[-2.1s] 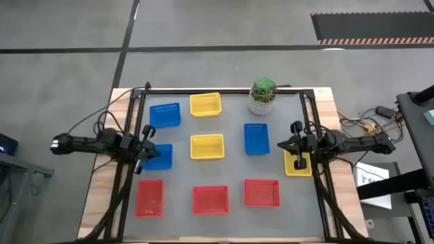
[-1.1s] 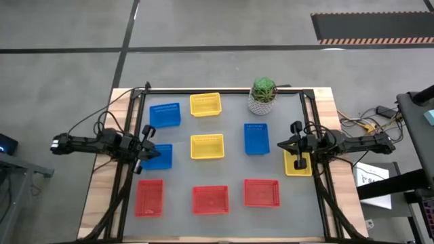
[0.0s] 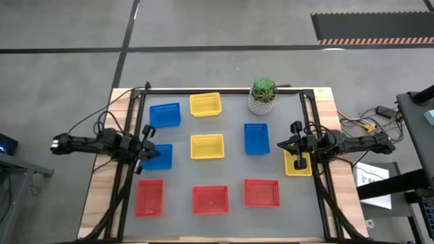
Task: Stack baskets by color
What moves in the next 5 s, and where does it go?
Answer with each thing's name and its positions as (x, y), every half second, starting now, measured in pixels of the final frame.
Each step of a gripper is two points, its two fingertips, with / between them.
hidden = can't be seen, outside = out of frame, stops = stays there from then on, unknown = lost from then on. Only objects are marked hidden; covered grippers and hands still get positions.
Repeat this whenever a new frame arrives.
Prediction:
robot's left gripper: (164, 156)/(164, 156) (164, 156)/(164, 156) (164, 156)/(164, 156) (164, 156)/(164, 156) (163, 155)/(163, 155) (141, 145)/(141, 145) (139, 144)/(139, 144) (144, 146)/(144, 146) (161, 127)/(161, 127) (185, 125)/(185, 125) (209, 130)/(209, 130)
robot's right gripper: (276, 146)/(276, 146) (276, 146)/(276, 146) (276, 146)/(276, 146) (276, 146)/(276, 146) (277, 145)/(277, 145) (277, 145)/(277, 145) (278, 142)/(278, 142) (280, 136)/(280, 136) (270, 132)/(270, 132) (272, 133)/(272, 133) (263, 135)/(263, 135)

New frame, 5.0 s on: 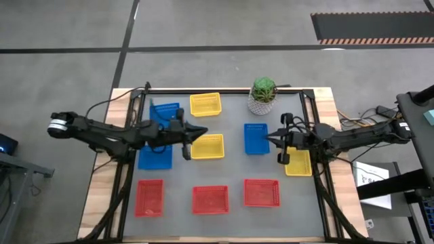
yellow plastic basket: (207, 146) (207, 146) (207, 146) (207, 146) (207, 146) (207, 146) (207, 146) (205, 144) (203, 130) (204, 109) (204, 97)
robot's left gripper: (209, 130)/(209, 130) (220, 136)/(220, 136) (216, 136)/(216, 136) (200, 133)/(200, 133) (181, 129)/(181, 129) (178, 129)/(178, 129) (178, 128)/(178, 128) (179, 128)/(179, 128) stops
robot's right gripper: (263, 135)/(263, 135) (256, 138)/(256, 138) (235, 143)/(235, 143) (223, 146)/(223, 146) (211, 149)/(211, 149) (210, 157)/(210, 150) (212, 160)/(211, 155) (211, 155)/(211, 155) (212, 136)/(212, 136) (209, 106)/(209, 106) (209, 106)/(209, 106)

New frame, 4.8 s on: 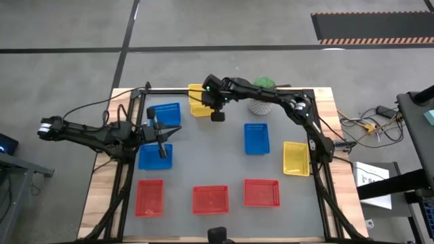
robot's left gripper: (181, 126)/(181, 126) (181, 126)/(181, 126) (181, 126)/(181, 126) (182, 126)/(182, 126) (187, 127)/(187, 127) (194, 127)/(194, 127) (201, 129)/(201, 129) (206, 136)/(206, 136) (187, 154)/(187, 154) (160, 169)/(160, 169) (159, 168)/(159, 169)
robot's right gripper: (209, 104)/(209, 104) (209, 106)/(209, 106) (209, 108)/(209, 105) (218, 115)/(218, 111) (219, 131)/(219, 130) (230, 134)/(230, 133) (248, 131)/(248, 129) (262, 131)/(262, 131) (269, 132)/(269, 132) stops

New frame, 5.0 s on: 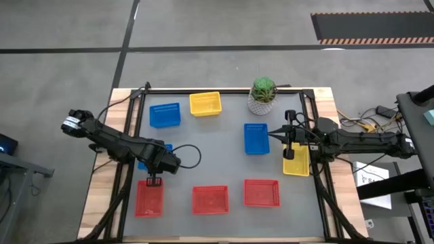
blue plastic basket: (155, 157) (155, 157) (155, 157) (156, 156) (164, 145) (176, 127) (177, 113) (171, 107) (168, 108) (166, 110) (165, 112)
robot's left gripper: (159, 168)/(159, 169) (154, 164)/(154, 171) (156, 165)/(155, 172) (156, 167)/(155, 170) (162, 164)/(162, 164) (178, 140)/(178, 140) (173, 121)/(173, 121) (169, 117)/(169, 117) (165, 119)/(165, 119) stops

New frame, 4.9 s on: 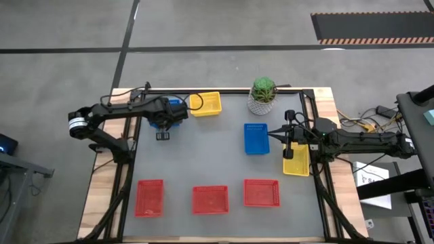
robot's left gripper: (164, 121)/(164, 121) (166, 120)/(166, 120) (166, 119)/(166, 121) (171, 124)/(172, 127) (198, 136)/(198, 139) (213, 135)/(213, 138) stops
robot's right gripper: (268, 132)/(268, 132) (268, 132)/(268, 132) (267, 132)/(267, 132) (267, 133)/(267, 133) (263, 134)/(263, 134) (261, 141)/(261, 141) (255, 153)/(255, 153) (260, 171)/(260, 171) (260, 184)/(260, 184) (262, 200)/(262, 193) (263, 213)/(262, 205)

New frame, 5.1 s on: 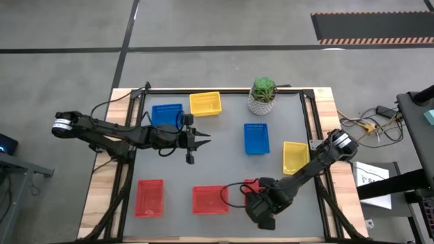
red plastic basket: (262, 192) (262, 192) (261, 192) (261, 187) (252, 184) (233, 183) (220, 190) (214, 195) (210, 200) stops
robot's left gripper: (210, 136)/(210, 139) (210, 137)/(210, 140) (210, 137)/(210, 140) (210, 135)/(210, 138) (198, 133)/(198, 136) (194, 134)/(195, 138) (194, 139)/(194, 142) stops
robot's right gripper: (261, 214)/(261, 206) (260, 217)/(260, 209) (257, 212)/(257, 207) (255, 203)/(255, 203) (246, 198)/(246, 198) (228, 196)/(228, 196) (211, 202)/(211, 202) (210, 209)/(210, 209) (208, 211)/(208, 205) (212, 209)/(211, 205) (213, 210)/(213, 210)

